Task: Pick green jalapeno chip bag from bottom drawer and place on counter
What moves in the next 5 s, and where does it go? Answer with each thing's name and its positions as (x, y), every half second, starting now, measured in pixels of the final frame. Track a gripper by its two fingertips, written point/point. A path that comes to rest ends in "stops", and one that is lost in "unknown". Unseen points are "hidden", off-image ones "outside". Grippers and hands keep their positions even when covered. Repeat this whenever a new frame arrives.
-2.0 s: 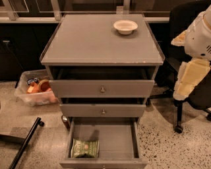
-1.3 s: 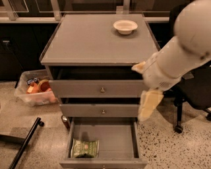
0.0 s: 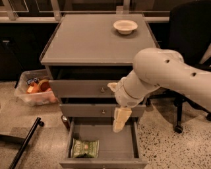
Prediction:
robot gripper: (108, 85)/(116, 131) (95, 99)/(107, 138) (85, 111)/(100, 144) (81, 118)/(97, 148) (80, 119)/(94, 147) (79, 120)/(92, 147) (78, 123)/(91, 147) (76, 126)/(90, 149) (75, 129)/(89, 150) (75, 129)/(89, 150) (77, 130)/(91, 152)

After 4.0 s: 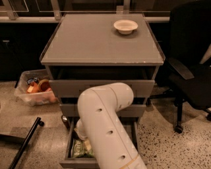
robot gripper: (75, 129)/(89, 150) (75, 129)/(89, 150) (77, 130)/(91, 152) (79, 132)/(92, 155) (80, 132)/(91, 156) (80, 132)/(90, 156) (80, 133)/(89, 156) (80, 133)/(88, 156) (81, 135)/(87, 155) (82, 138)/(86, 154) (82, 139)/(85, 153)

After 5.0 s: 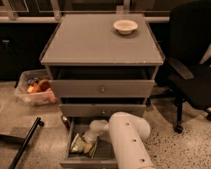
green jalapeno chip bag: (84, 146) (89, 144) (92, 136) (95, 136) (98, 141) (100, 147) (102, 148) (101, 145) (96, 142) (84, 135) (79, 138)
robot gripper: (82, 139)/(85, 153) (87, 137)/(91, 150) (92, 130)/(94, 142) (94, 130)/(97, 142) (96, 135)/(100, 148) (98, 139)/(103, 153) (99, 139)/(105, 154) (98, 137)/(105, 151) (94, 135)/(102, 148) (83, 126)/(92, 142) (79, 128)/(89, 145)

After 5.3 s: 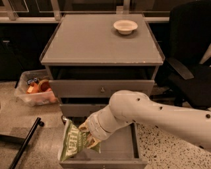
green jalapeno chip bag: (77, 141) (79, 131) (83, 106) (79, 83) (75, 60) (79, 56) (83, 51) (88, 43) (89, 41) (91, 38) (91, 37)
robot gripper: (78, 130)/(88, 148) (80, 120)/(90, 138) (83, 94)/(94, 113) (79, 71)/(90, 91) (75, 48)/(85, 68) (81, 44)/(87, 65) (87, 41)/(89, 62) (93, 34)/(91, 54) (95, 32)/(91, 50) (96, 31)/(91, 47) (96, 29)/(90, 44)

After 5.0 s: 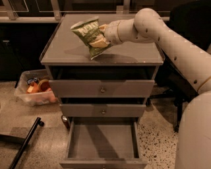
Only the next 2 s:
green jalapeno chip bag: (91, 37) (94, 31) (95, 30) (94, 32) (93, 34)
robot gripper: (96, 29)/(90, 44) (99, 22)/(90, 52) (100, 18)/(91, 54) (101, 17)/(93, 52) (101, 15)/(95, 51)

